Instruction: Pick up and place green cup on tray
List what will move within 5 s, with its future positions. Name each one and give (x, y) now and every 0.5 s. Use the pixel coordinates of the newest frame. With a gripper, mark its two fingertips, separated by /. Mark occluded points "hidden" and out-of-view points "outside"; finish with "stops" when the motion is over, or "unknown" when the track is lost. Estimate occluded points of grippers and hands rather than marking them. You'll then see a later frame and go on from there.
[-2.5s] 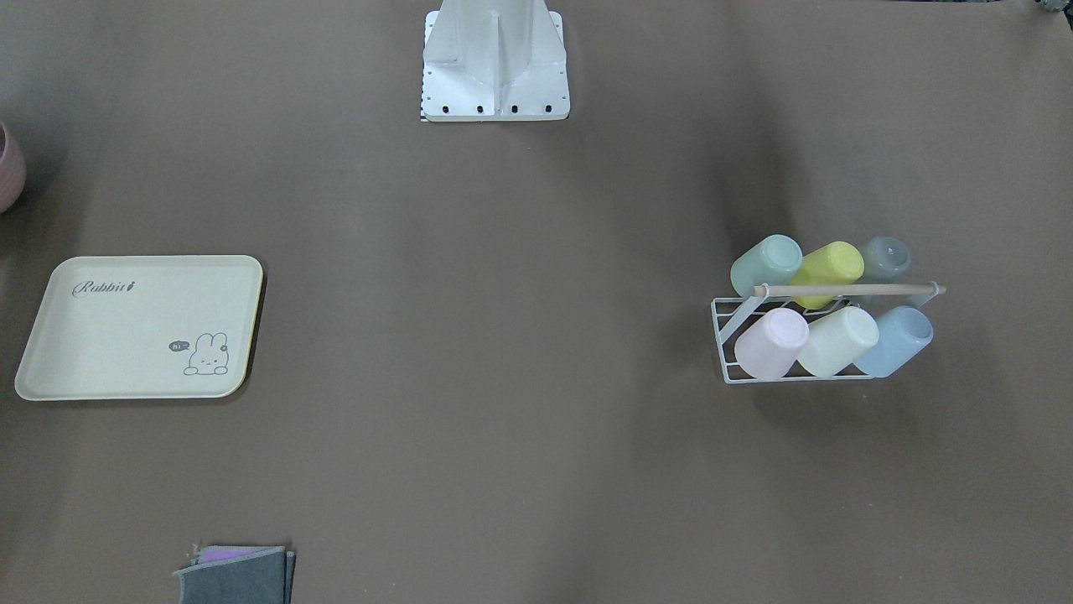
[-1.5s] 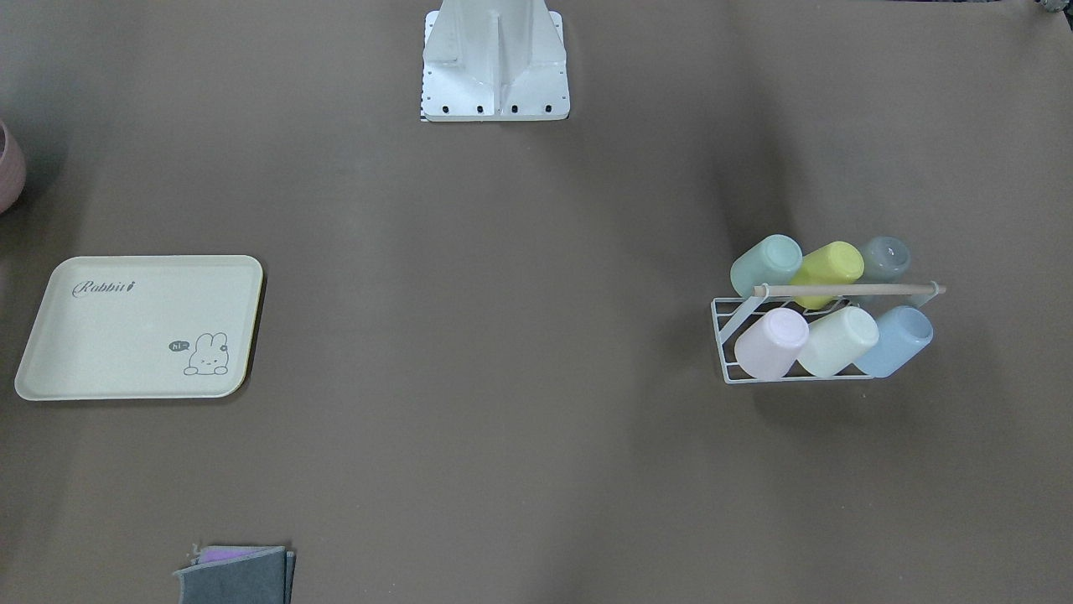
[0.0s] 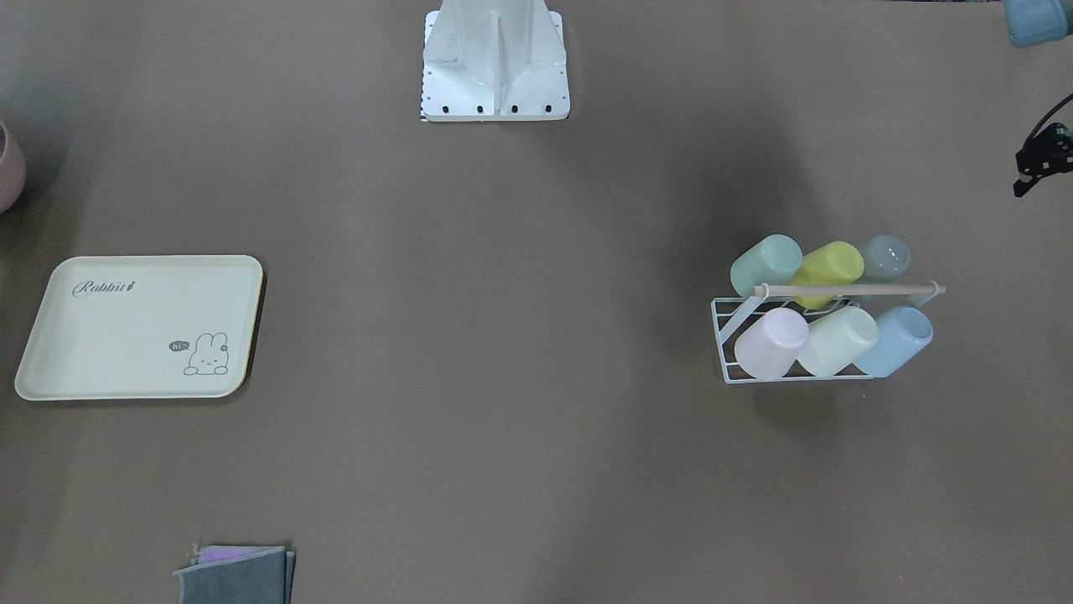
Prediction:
robot's left gripper: outside/(1019, 194) (1023, 223)/(946, 199) (947, 233)/(878, 200) (932, 261)/(878, 215) (865, 252)/(836, 202) (811, 228)/(802, 177) (794, 214)/(793, 164) (779, 210)/(783, 160) (757, 225)/(768, 176) (756, 233)/(771, 185) (748, 244)/(769, 199)
robot's right gripper: outside outside outside (2, 290)/outside (29, 296)/outside (40, 308)/outside (48, 315)/outside (54, 319)/(7, 325) (55, 320)/(17, 326) (47, 322)/(29, 325) (47, 322)/(29, 325)

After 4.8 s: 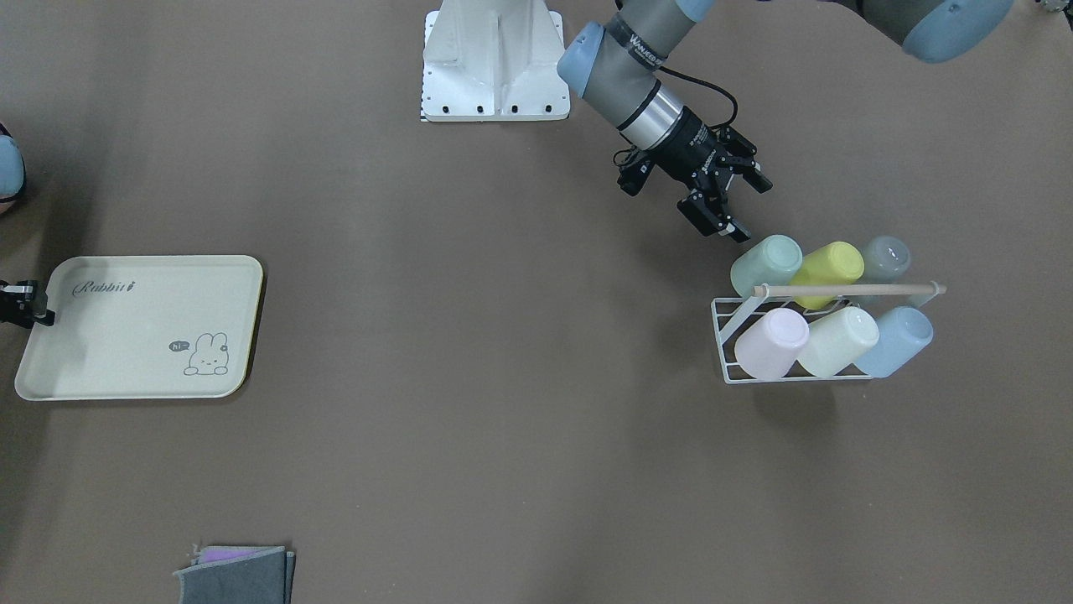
green cup: (766, 267) (766, 267) (766, 267) (766, 267) (766, 267) (766, 267) (770, 264) (772, 247) (774, 223) (776, 198) (699, 214)
white tray with rabbit print: (141, 327) (145, 318) (150, 321) (213, 329) (292, 338) (371, 347) (441, 343) (473, 338) (486, 333) (498, 329) (500, 332)
robot's left gripper: (748, 239)/(768, 193) (753, 254)/(772, 210) (755, 266)/(775, 223) (754, 276)/(777, 233) (761, 283)/(784, 240) (777, 289)/(798, 246) (786, 287)/(800, 254) (793, 284)/(807, 251) (818, 240)/(831, 207) (811, 214)/(809, 189) (747, 210)/(714, 204)
robot's right gripper: (47, 322)/(29, 325) (43, 322)/(34, 324) (40, 322)/(37, 323) (22, 333)/(19, 334) (73, 354)/(70, 355) (246, 351)/(244, 352) (341, 335)/(338, 336) (375, 334)/(372, 334) (399, 326)/(396, 327) stops

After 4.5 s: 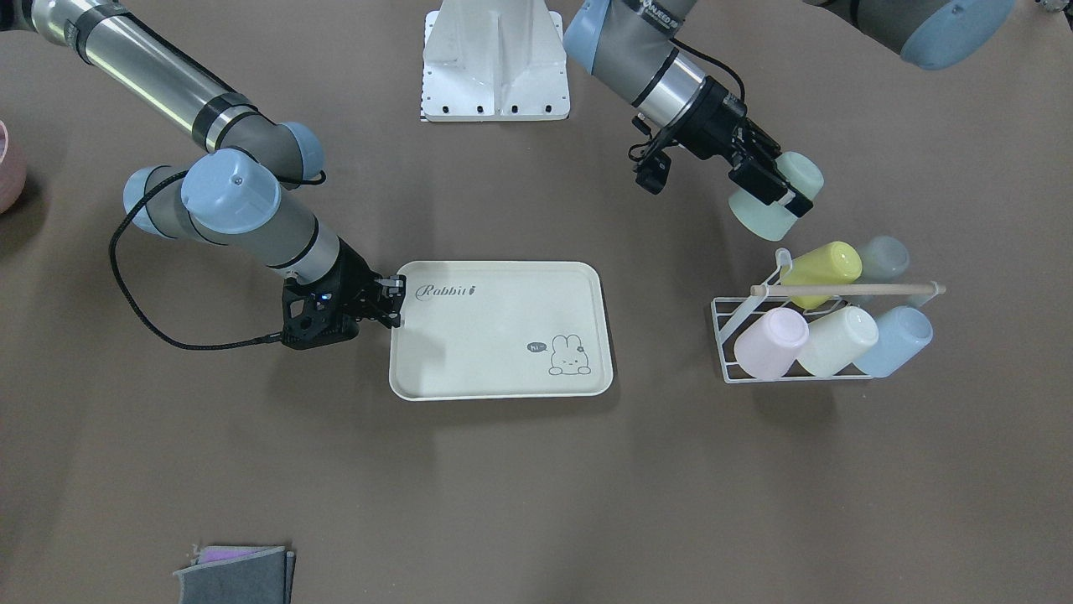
green cup: (776, 196) (691, 216) (617, 241) (549, 270) (515, 300) (503, 329) (509, 350) (514, 368) (509, 357) (504, 346) (500, 335)
robot's left gripper: (808, 212)/(803, 189) (738, 212)/(704, 207) (638, 254)/(592, 251) (556, 296)/(508, 285) (533, 324)/(486, 313) (521, 350)/(475, 341) (528, 371)/(482, 363) (537, 385)/(492, 378) (533, 382)/(488, 376) (521, 370)/(478, 362) (519, 360)/(470, 349)
robot's right gripper: (398, 326)/(395, 326) (396, 327)/(393, 328) (379, 336)/(341, 344) (281, 361)/(222, 369) (164, 346)/(97, 359) (87, 280)/outside outside outside outside outside outside

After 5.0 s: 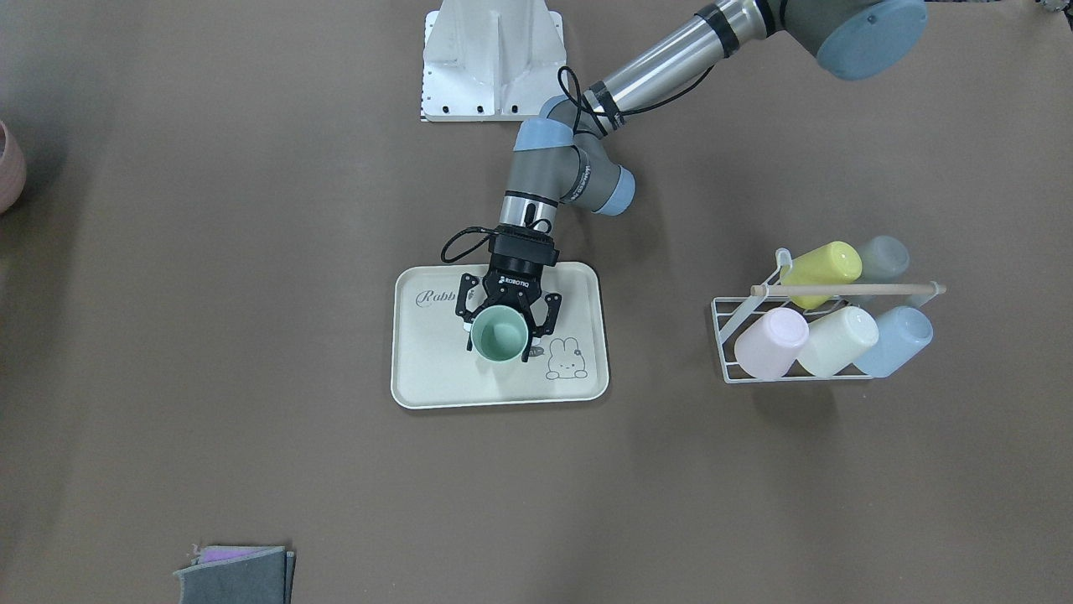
green cup: (500, 336) (503, 328) (506, 320) stops
robot's left gripper: (519, 361)/(471, 351) (529, 346)/(473, 330) (529, 315)/(472, 291) (520, 307)/(464, 277) (561, 335)/(506, 303) (604, 370)/(541, 337) (791, 411)/(712, 385) (1071, 370)/(989, 368) outside outside outside

